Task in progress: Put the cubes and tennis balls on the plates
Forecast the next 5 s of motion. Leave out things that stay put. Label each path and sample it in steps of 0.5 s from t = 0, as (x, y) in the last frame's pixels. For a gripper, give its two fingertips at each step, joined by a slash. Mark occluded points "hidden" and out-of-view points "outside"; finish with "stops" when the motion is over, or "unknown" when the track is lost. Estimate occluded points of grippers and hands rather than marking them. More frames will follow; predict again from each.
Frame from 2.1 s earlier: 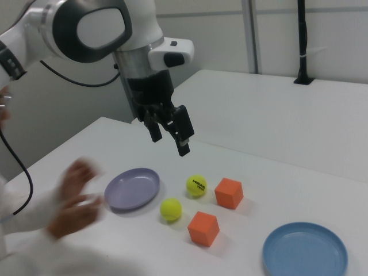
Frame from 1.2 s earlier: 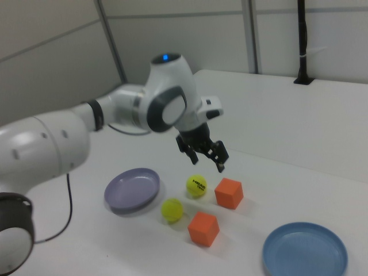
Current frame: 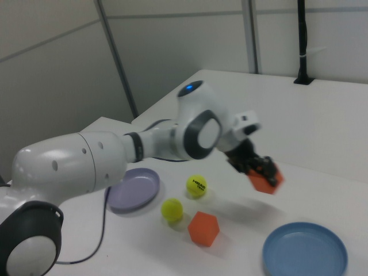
orange cube: (265, 178) (284, 201) (303, 225) (319, 244) stops
orange cube: (204, 229) (204, 229) (204, 229) (209, 229) (237, 232) (265, 234) (287, 238) (289, 247) (291, 257) stops
yellow tennis ball with logo: (196, 186) (196, 186) (196, 186) (196, 186) (196, 186) (196, 186) (196, 186) (196, 186) (196, 186) (181, 176) (163, 163)
gripper: (273, 184)/(256, 181) (329, 233)/(308, 226) (310, 217)/(280, 209) (217, 207)/(190, 204) (216, 228)/(191, 227) (238, 220)/(221, 219) (302, 245)/(279, 239) (281, 214)/(253, 207) (209, 173)/(186, 172) (213, 188)/(192, 190) (203, 175)/(188, 176)

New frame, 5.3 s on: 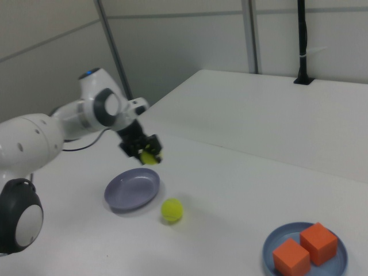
yellow tennis ball with logo: (151, 155) (138, 180) (130, 195) stops
plain yellow tennis ball: (172, 210) (172, 210) (173, 210) (174, 210) (175, 209) (155, 191) (140, 176) (140, 175) stops
gripper: (163, 161)/(149, 162) (137, 182)/(118, 183) (161, 180)/(141, 182) (178, 208)/(157, 210) (187, 210)/(171, 211) (165, 162)/(150, 163) (152, 164)/(133, 164) (157, 144)/(135, 145) (198, 165)/(171, 157) (209, 173)/(181, 162) (216, 175)/(188, 162)

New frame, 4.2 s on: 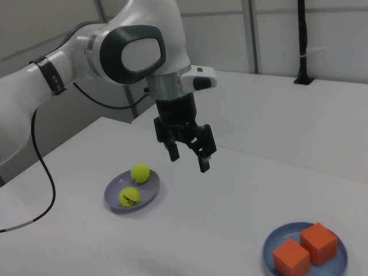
gripper: (205, 170)/(177, 160) (213, 175)/(185, 164) (225, 183)/(197, 166) (227, 181)/(199, 163) (211, 185)/(184, 165) (213, 187)/(185, 166) (211, 185)/(184, 164) (207, 181)/(180, 160) (205, 179)/(178, 158) stops

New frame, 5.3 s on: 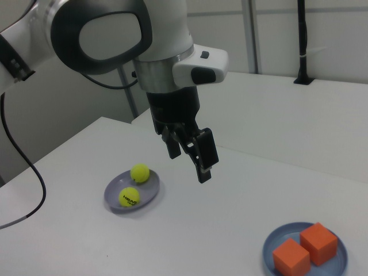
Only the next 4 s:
gripper: (205, 179)/(178, 157) (204, 178)/(177, 157) (203, 177)/(176, 156) (199, 173)/(172, 152) (195, 175)/(170, 154) (194, 175)/(169, 153) (191, 171)/(165, 151) (194, 169)/(164, 152) (191, 166)/(161, 150)

